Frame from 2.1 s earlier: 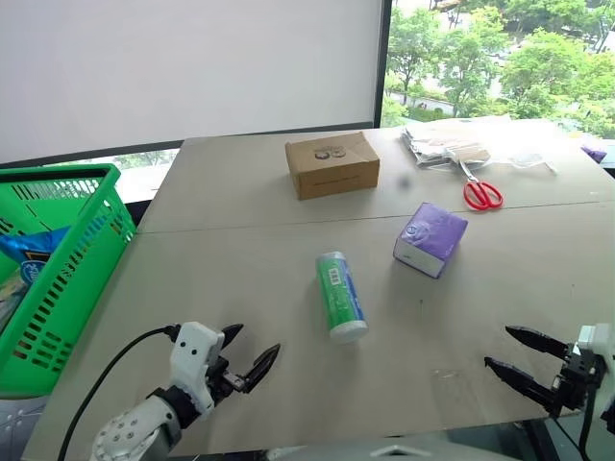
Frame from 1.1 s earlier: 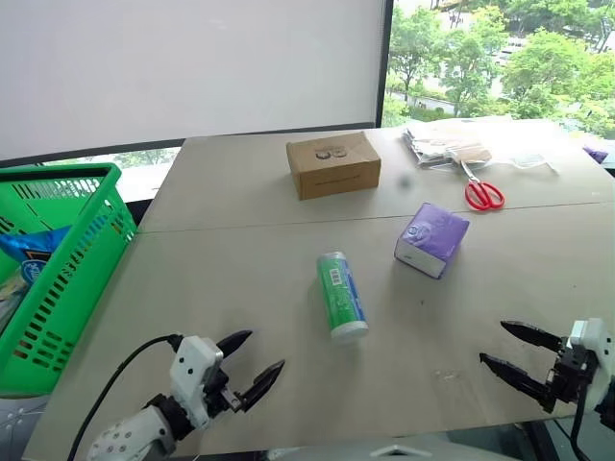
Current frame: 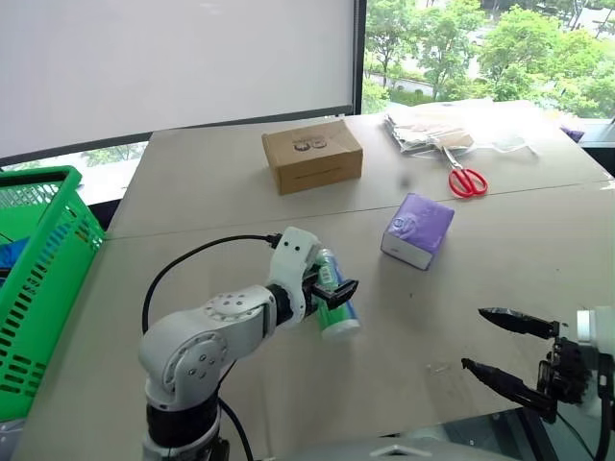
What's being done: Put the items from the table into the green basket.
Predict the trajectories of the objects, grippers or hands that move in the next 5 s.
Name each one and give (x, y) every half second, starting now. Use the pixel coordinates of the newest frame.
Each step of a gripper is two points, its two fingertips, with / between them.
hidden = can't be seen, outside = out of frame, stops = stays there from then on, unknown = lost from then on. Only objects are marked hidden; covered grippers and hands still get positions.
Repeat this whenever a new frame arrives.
green and blue cylindrical canister: (332, 294) (316, 298) (307, 303) (310, 304) (292, 293) (170, 237) (26, 211) (12, 248) (45, 230) hidden hidden
purple tissue pack: (417, 231) (411, 231) (406, 231) (409, 233) (413, 233) (422, 229) (451, 240) (465, 254) (456, 250) (424, 236) (401, 230)
left gripper: (319, 268)/(358, 281) (297, 279)/(331, 285) (282, 293)/(313, 289) (288, 295)/(321, 293) (273, 287)/(305, 286) (155, 235)/(182, 237) (8, 199)/(35, 211) (0, 242)/(10, 230) (37, 112)/(94, 122) (184, 127)/(223, 163) (218, 170)/(245, 210)
right gripper: (479, 310)/(461, 360) (472, 296)/(454, 345) (464, 283)/(447, 332) (461, 285)/(445, 334) (448, 276)/(434, 325) (396, 227)/(388, 275) (360, 188)/(351, 237) (349, 172)/(332, 215) (380, 175)/(356, 214) (411, 201)/(385, 232) (411, 218)/(390, 242)

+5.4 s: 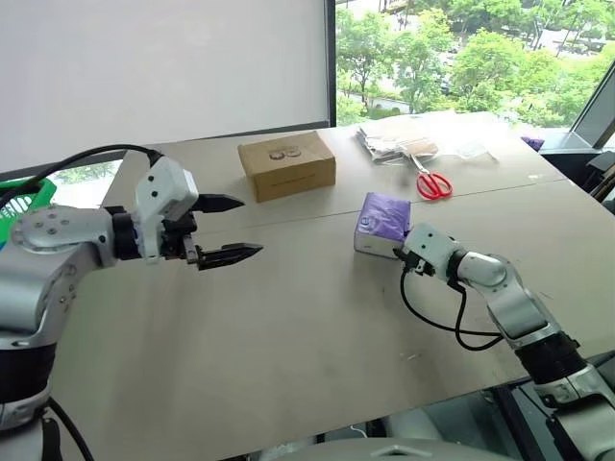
purple tissue pack: (382, 226) (377, 222) (375, 222) (379, 215) (347, 234) (338, 245) (337, 245) (335, 241) (326, 210) (316, 178) (294, 151)
left gripper: (245, 204)/(263, 247) (246, 209)/(265, 253) (248, 212)/(268, 255) (249, 224)/(267, 266) (267, 199)/(290, 224) (271, 214)/(294, 231) (262, 220)/(285, 242) (263, 224)/(286, 246) (269, 208)/(288, 221) (276, 192)/(291, 195) (264, 171)/(277, 170)
right gripper: (411, 231)/(393, 250) (405, 228)/(386, 244) (400, 221)/(375, 242) (402, 210)/(375, 231) (360, 191)/(352, 200) (352, 194)/(344, 202) (365, 205)/(347, 219) (348, 230)/(337, 238) (346, 201)/(334, 208) (343, 173)/(331, 178) (338, 156)/(327, 164)

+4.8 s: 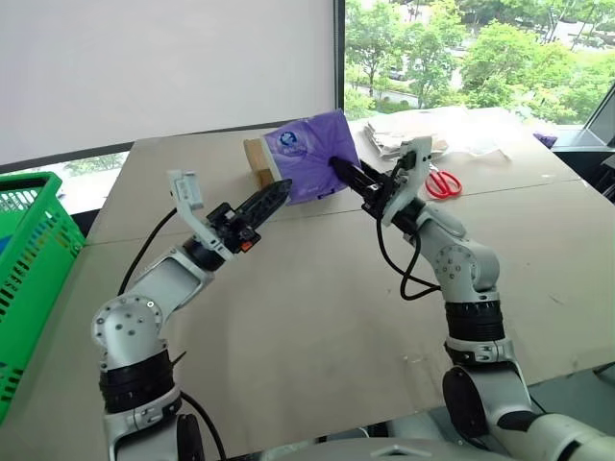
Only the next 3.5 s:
purple tissue pack: (310, 158) (251, 137) (180, 113) (77, 104) hidden hidden hidden hidden
left gripper: (280, 182)/(292, 180) (225, 153)/(241, 155) (160, 121)/(181, 131) (67, 104)/(91, 123) outside outside (188, 176)/(232, 200) (228, 218)/(265, 240)
right gripper: (341, 156)/(330, 160) (334, 164)/(324, 182) (328, 177)/(320, 210) (317, 190)/(314, 238) (317, 175)/(309, 219) (317, 163)/(305, 203) (321, 163)/(307, 202) (369, 210)/(349, 240)

